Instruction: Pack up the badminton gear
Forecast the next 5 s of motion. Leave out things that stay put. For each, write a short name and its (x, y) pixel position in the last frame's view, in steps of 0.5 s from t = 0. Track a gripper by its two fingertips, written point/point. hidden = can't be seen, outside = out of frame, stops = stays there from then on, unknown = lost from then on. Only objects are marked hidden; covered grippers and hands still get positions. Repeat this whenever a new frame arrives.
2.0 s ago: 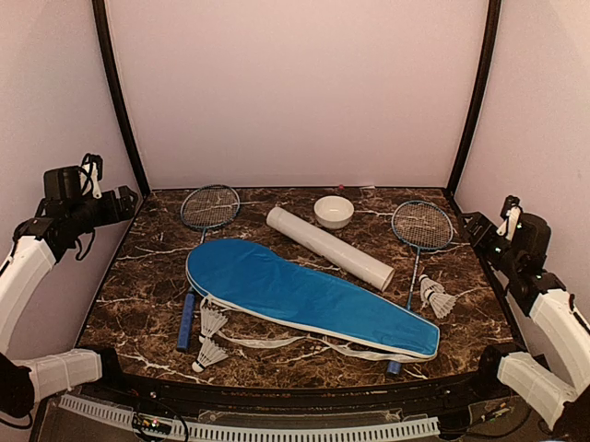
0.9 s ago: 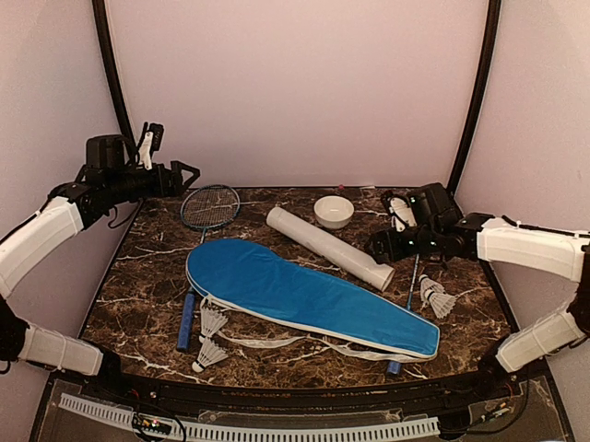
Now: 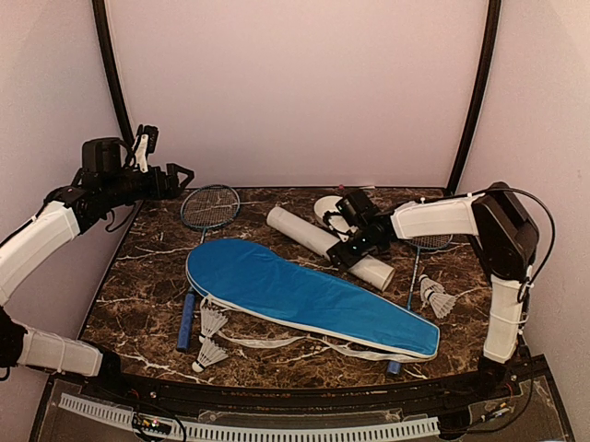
white shuttlecock tube: (330, 249) (329, 249) (328, 250) (330, 248) (328, 250) (329, 250) (328, 250) (329, 250) (332, 250) (330, 255) (327, 261)
clear plastic tube cap: (273, 216) (272, 216) (271, 216) (274, 215) (271, 216) (272, 216) (271, 216) (271, 216) (272, 213) (264, 212) (253, 212)
robot's right gripper: (333, 263)/(356, 246) (326, 266)/(344, 249) (326, 251)/(341, 235) (330, 249)/(343, 234) (340, 269)/(354, 256) (331, 257)/(353, 243) (312, 246)/(336, 231) (318, 260)/(336, 246) (324, 263)/(337, 250) (331, 233)/(345, 220) (322, 277)/(334, 261)

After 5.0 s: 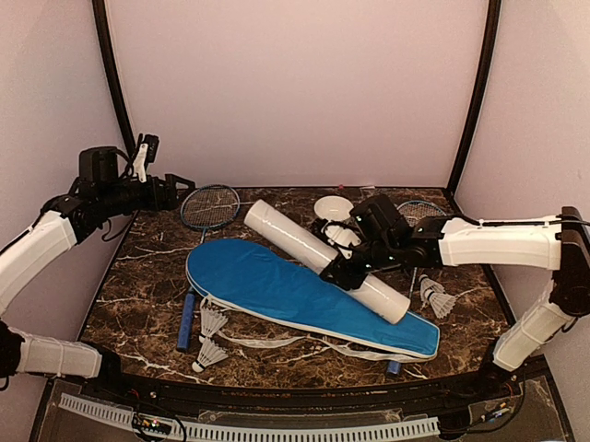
white shuttlecock tube: (327, 262) (317, 278) (311, 286) (308, 290) (309, 290) (310, 292) (311, 294) (312, 296) (318, 298) (325, 300) (325, 300)
clear plastic tube cap: (253, 212) (236, 234) (226, 245) (222, 252) (223, 254) (225, 257) (226, 260) (227, 262) (227, 262) (225, 259) (204, 253)
robot's left gripper: (170, 185)/(195, 186) (201, 235)/(207, 236) (215, 243)/(215, 243) (220, 250)/(220, 250) (222, 252)/(222, 252) (224, 255)/(224, 255) (224, 258)/(224, 257) (225, 260)/(225, 260) (225, 261)/(225, 261) (221, 256)/(221, 256) (216, 253)/(216, 253)
robot's right gripper: (322, 277)/(334, 261) (313, 297)/(324, 279) (308, 304)/(318, 284) (306, 308)/(316, 287) (307, 310)/(317, 286) (279, 303)/(297, 270) (268, 297)/(280, 270) (272, 298)/(282, 273) (274, 299)/(285, 274) (284, 302)/(295, 278) (286, 301)/(296, 278)

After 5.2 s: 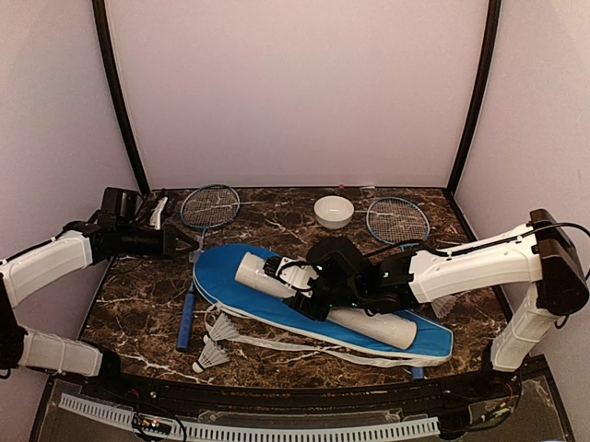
white shuttlecock tube: (325, 300) (325, 300) (325, 300) (324, 299) (320, 295) (313, 282) (313, 275) (312, 272) (311, 270) (310, 270) (305, 239)
clear plastic tube cap: (196, 250) (168, 267) (165, 276) (171, 279) stops
robot's left gripper: (197, 246)/(198, 246) (166, 266)/(167, 266) (163, 270)/(169, 269) (160, 269)/(172, 266) (163, 247)/(176, 243) (209, 233)/(221, 237) (232, 217)/(239, 224) (266, 222)/(284, 230) (280, 220)/(302, 222) (289, 218)/(304, 218) (289, 196)/(305, 197)
robot's right gripper: (286, 301)/(296, 279) (285, 301)/(295, 278) (285, 301)/(295, 278) (285, 300)/(295, 278) (282, 294)/(294, 272) (277, 265)/(295, 248) (288, 258)/(307, 242) (285, 250)/(305, 235) (283, 248)/(304, 233) (280, 252)/(303, 236) (282, 248)/(314, 225)

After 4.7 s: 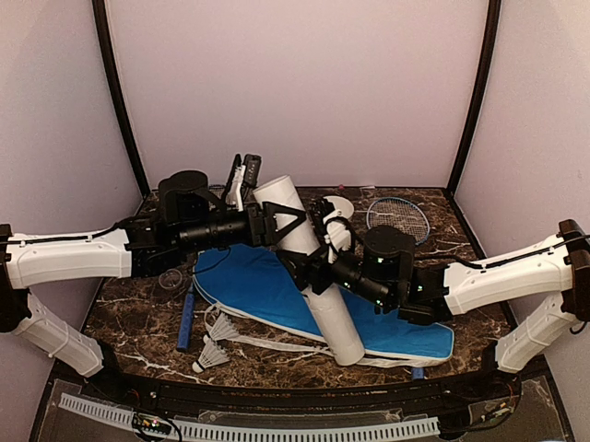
white shuttlecock tube: (310, 270) (301, 211) (255, 210) (242, 235) (252, 271) (252, 288) (252, 290) (249, 276) (245, 263) stops
robot's left gripper: (289, 215)/(304, 215) (282, 165)/(302, 169) (253, 167)/(273, 188) (252, 211)/(267, 242) (263, 257)/(273, 289) (264, 287)/(270, 316) (265, 293)/(271, 322) (264, 242)/(277, 272) (259, 241)/(273, 271) stops
robot's right gripper: (277, 253)/(306, 233) (297, 230)/(331, 208) (327, 233)/(363, 216) (339, 240)/(376, 228) (353, 250)/(391, 243) (367, 257)/(403, 254) (375, 258)/(410, 258) (415, 256)/(445, 264) (428, 267)/(455, 278) (438, 281)/(461, 295) (437, 293)/(453, 304)

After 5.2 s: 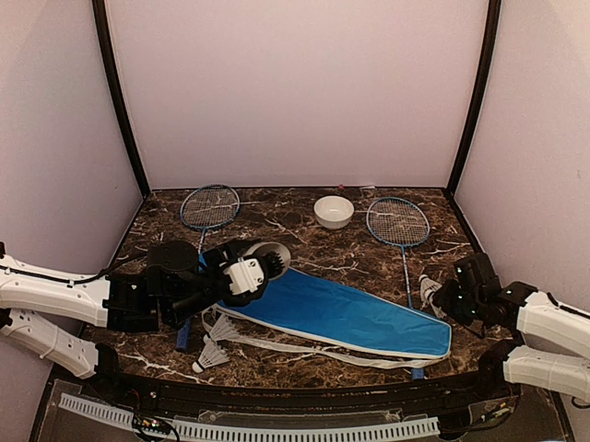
white shuttlecock: (440, 302) (441, 302) (450, 300) (452, 284) (425, 254) (368, 257) (360, 261) (360, 266) stops
robot's right gripper: (436, 294)/(450, 304) (441, 297)/(446, 302) (451, 294)/(451, 294) (457, 278)/(458, 278) (417, 246)/(418, 247) (368, 250)/(368, 250) (359, 263)/(367, 264) (390, 250)/(411, 251) (420, 274)/(439, 268) (423, 283)/(438, 276) (426, 284)/(434, 280)

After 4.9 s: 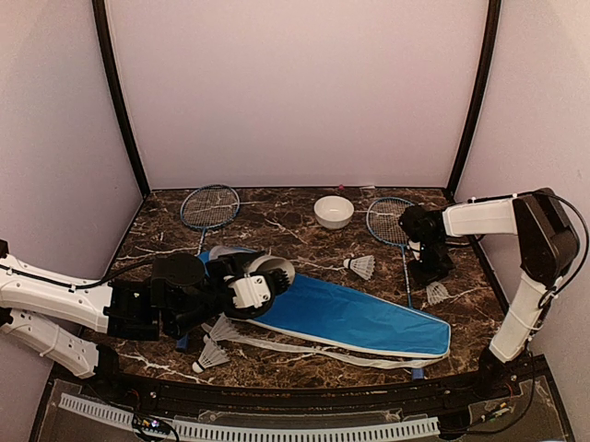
white shuttlecock tube: (252, 268) (251, 267) (249, 254) (260, 213) (273, 222) (275, 228) (277, 228) (279, 227) (278, 232) (273, 232) (276, 224)
white shuttlecock: (435, 290) (431, 273) (415, 239) (386, 209) (368, 163) (322, 142) (295, 143) (289, 145) (279, 160) (276, 160) (282, 155)
robot's left gripper: (262, 252)/(274, 282) (261, 251)/(273, 281) (260, 238)/(273, 267) (268, 188)/(285, 216) (277, 187)/(293, 213) (280, 193)/(293, 215) (281, 189)/(295, 211) (282, 187)/(296, 208) (276, 181)/(300, 211) (269, 177)/(297, 207) (270, 183)/(298, 216)
robot's right gripper: (426, 284)/(434, 280) (423, 265)/(431, 263) (411, 228)/(420, 229) (376, 200)/(383, 200) (363, 153)/(370, 153) (318, 125)/(324, 126) (287, 128)/(294, 128) (281, 131)/(288, 132) (274, 146)/(282, 147) (272, 145)/(281, 145) (281, 140)/(290, 140)

